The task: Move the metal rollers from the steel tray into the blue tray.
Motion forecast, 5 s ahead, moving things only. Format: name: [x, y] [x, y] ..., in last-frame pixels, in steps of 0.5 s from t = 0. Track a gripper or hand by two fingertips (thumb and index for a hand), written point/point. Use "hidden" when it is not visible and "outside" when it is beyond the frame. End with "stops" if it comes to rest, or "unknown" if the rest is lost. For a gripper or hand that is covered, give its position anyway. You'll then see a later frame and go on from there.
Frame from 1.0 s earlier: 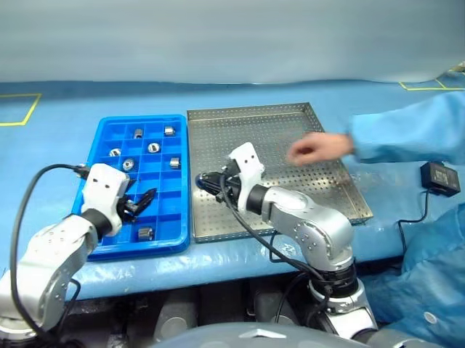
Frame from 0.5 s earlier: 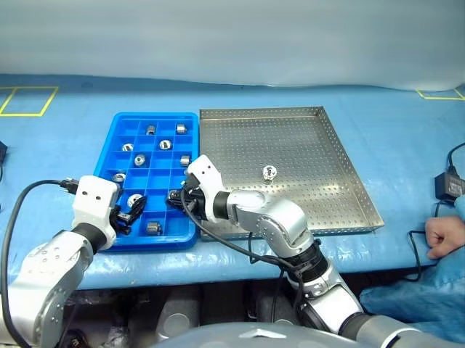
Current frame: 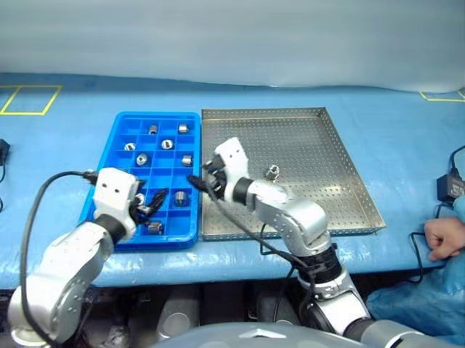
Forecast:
metal roller: [181, 198] hidden hidden hidden [182, 201] [185, 200] [188, 200] [193, 199] [195, 198] hidden hidden
metal roller: [272, 173] [258, 173] [257, 171] [250, 166] [205, 165] [179, 167] [179, 169] [179, 171] [179, 172] hidden hidden
left gripper: [166, 190]/[145, 181] [228, 186]/[211, 175] [221, 190]/[204, 179] [207, 191]/[190, 180] [171, 199]/[150, 192] [151, 206]/[127, 202] [157, 201]/[134, 196] [176, 190]/[154, 183] [198, 184]/[174, 173] [206, 185]/[179, 171] [203, 186]/[176, 173]
right gripper: [187, 178]/[203, 166] [254, 175]/[265, 165] [251, 174]/[263, 166] [244, 168]/[255, 161] [196, 169]/[209, 160] [169, 172]/[181, 163] [177, 173]/[190, 161] [195, 173]/[211, 157] [224, 181]/[245, 160] [242, 185]/[266, 163] [240, 181]/[265, 159]
human hand: [430, 257]/[437, 248] [416, 243]/[424, 234] [415, 244]/[424, 235] outside outside outside outside outside outside outside outside

